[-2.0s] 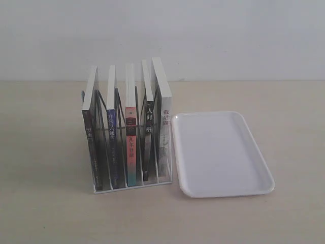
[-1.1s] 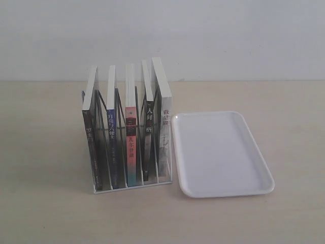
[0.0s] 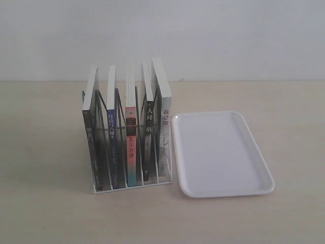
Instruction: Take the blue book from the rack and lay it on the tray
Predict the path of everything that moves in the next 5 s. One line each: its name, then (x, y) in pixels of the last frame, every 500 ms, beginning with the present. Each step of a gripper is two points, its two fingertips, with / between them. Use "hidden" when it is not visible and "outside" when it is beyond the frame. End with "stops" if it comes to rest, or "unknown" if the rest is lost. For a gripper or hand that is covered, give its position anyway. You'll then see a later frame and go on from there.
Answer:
white book: (163, 116) (163, 116) (163, 116) (163, 116) (163, 116) (163, 116) (164, 108) (165, 98) (167, 86) (167, 101) (166, 121)
robot's right gripper: outside (265, 91)/(269, 92) (180, 23)/(199, 24) (152, 50)/(169, 48) (157, 62)/(173, 59) (146, 75)/(175, 70) (156, 89)/(167, 87) (156, 74)/(167, 73) (156, 40)/(168, 39) (157, 59)/(169, 58) (138, 77)/(174, 68)

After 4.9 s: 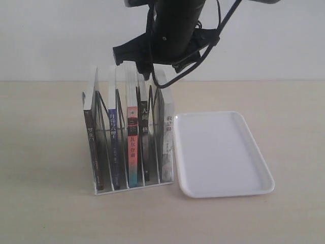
red and teal book: (133, 125) (133, 125) (133, 125) (133, 125) (133, 125) (136, 120) (134, 104) (136, 116) (137, 126) (134, 125) (132, 123)
robot's right gripper: (142, 77)/(174, 70) (147, 59)/(170, 54) (111, 59)/(134, 58) (116, 76)/(138, 74) (119, 91)/(139, 88) (124, 97)/(135, 95) (123, 53)/(135, 53) (126, 67)/(138, 66) (115, 75)/(152, 69) (85, 67)/(120, 62) (90, 82)/(122, 74)

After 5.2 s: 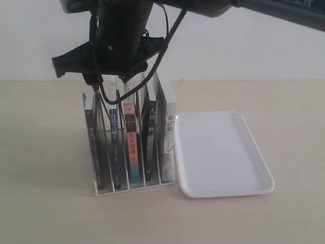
robot's right gripper: (89, 88)/(120, 80) (94, 85)/(112, 80) (94, 81)/(112, 77) (95, 82)/(113, 78) (101, 82)/(118, 77) (109, 83)/(126, 78) (124, 81)/(141, 75) (101, 65)/(120, 60) (99, 89)/(117, 83) (100, 93)/(117, 88) (101, 101)/(117, 96)

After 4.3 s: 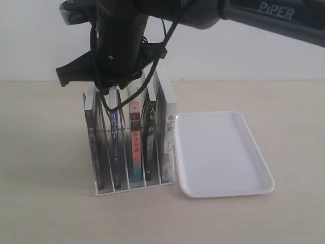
blue book: (114, 127) (116, 127) (119, 127) (120, 120) (118, 90) (157, 52) (223, 9) (242, 12) (252, 43) (254, 86) (229, 90)
robot's right gripper: (100, 91)/(117, 86) (101, 101)/(117, 96) (105, 99)/(112, 96) (106, 92)/(113, 90) (104, 54)/(112, 53) outside outside outside (241, 6)/outside (248, 61)/(250, 56) (224, 73)/(223, 67)

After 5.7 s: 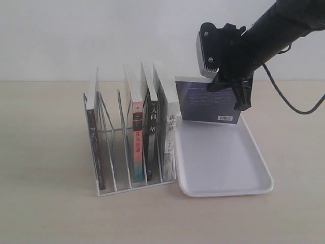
blue book: (210, 100) (209, 103) (210, 106) (216, 118) (219, 149) (221, 154) stops
robot's right gripper: (209, 88)/(209, 82) (210, 97)/(209, 92) (211, 100)/(210, 95) (215, 117)/(212, 95) (218, 97)/(217, 72) (230, 47)/(231, 46) (232, 48)/(232, 48) (231, 45)/(232, 45) (231, 45)/(232, 45) (218, 70)/(218, 70) (185, 134)/(185, 134)

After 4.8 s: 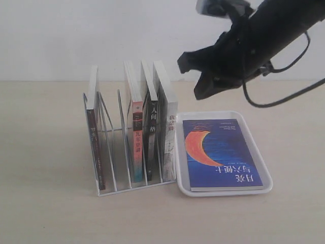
robot's right gripper: (195, 95)/(195, 95) (180, 193)/(181, 193) (214, 198)/(214, 198) outside outside outside outside outside stops

